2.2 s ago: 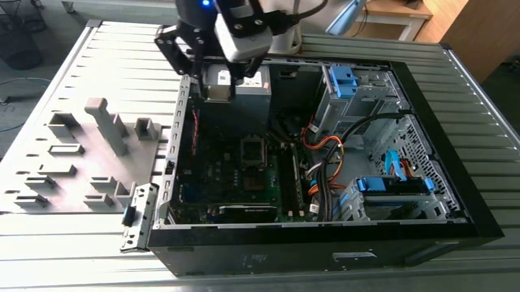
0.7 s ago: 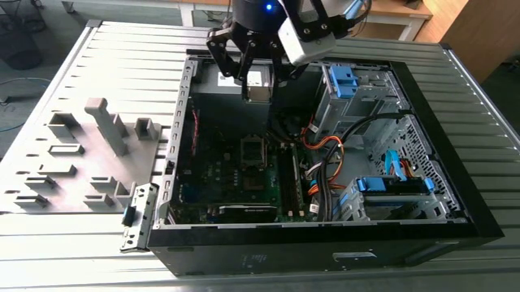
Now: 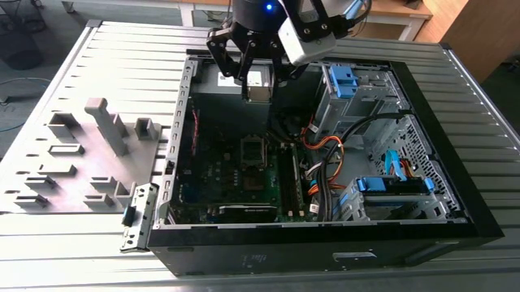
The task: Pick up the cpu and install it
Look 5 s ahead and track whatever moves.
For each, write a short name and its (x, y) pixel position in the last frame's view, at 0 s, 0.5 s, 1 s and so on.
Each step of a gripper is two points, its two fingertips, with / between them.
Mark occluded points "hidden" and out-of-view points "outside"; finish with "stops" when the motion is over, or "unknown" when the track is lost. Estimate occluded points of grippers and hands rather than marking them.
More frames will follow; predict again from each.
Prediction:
square silver CPU: (258, 94) (259, 95) (259, 97) (259, 99) (259, 102) (259, 102) (259, 104) (258, 108) (259, 112) (260, 115) (261, 117)
gripper: (273, 97)/(248, 97) (273, 98)/(248, 98) (273, 101)/(248, 100) (274, 103)/(249, 103) (274, 106)/(249, 106) (274, 106)/(249, 106) (274, 107)/(249, 107) (273, 111)/(249, 111) (273, 116)/(249, 116) (273, 120)/(249, 120) (276, 121)/(252, 120)

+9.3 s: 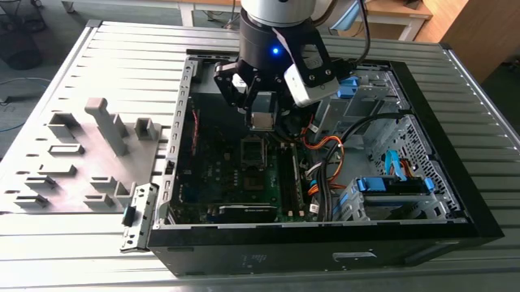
square silver CPU: (262, 121) (262, 122) (262, 123) (261, 125) (261, 125) (261, 126) (261, 126) (259, 127) (257, 129) (256, 133) (256, 136)
gripper: (277, 124)/(253, 124) (276, 124)/(253, 124) (276, 126)/(253, 126) (276, 128)/(252, 128) (276, 128)/(252, 128) (276, 128)/(252, 128) (275, 129)/(252, 128) (273, 130)/(250, 129) (271, 133)/(249, 132) (271, 136)/(248, 136) (270, 140)/(248, 140)

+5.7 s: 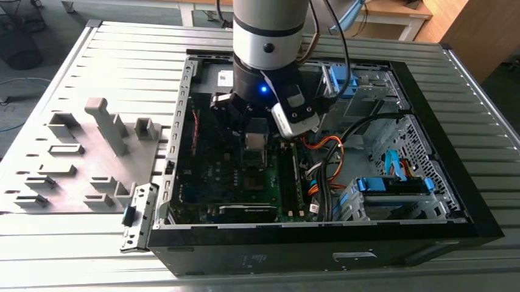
square silver CPU: (255, 141) (254, 144) (254, 147) (254, 149) (254, 149) (254, 150) (254, 151) (254, 154) (253, 159) (253, 163) (253, 166)
gripper: (270, 144)/(248, 144) (269, 147)/(248, 147) (269, 150)/(248, 150) (268, 152)/(247, 152) (269, 152)/(248, 152) (269, 153)/(249, 153) (269, 153)/(248, 153) (269, 157)/(248, 157) (269, 163)/(248, 163) (268, 166)/(248, 166) (268, 169)/(248, 169)

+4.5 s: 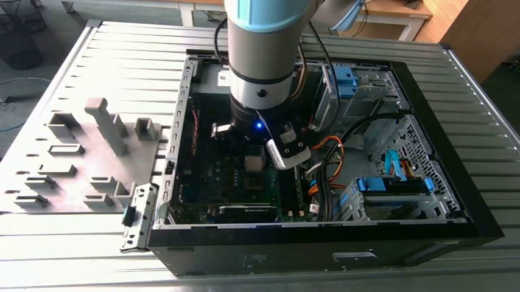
square silver CPU: (253, 163) (253, 166) (253, 168) (253, 171) (253, 174) (253, 175) stops
gripper: (268, 166)/(248, 166) (268, 169)/(248, 169) (268, 170)/(248, 170) (268, 174)/(248, 174) (268, 176)/(248, 176) (268, 178)/(248, 179) stops

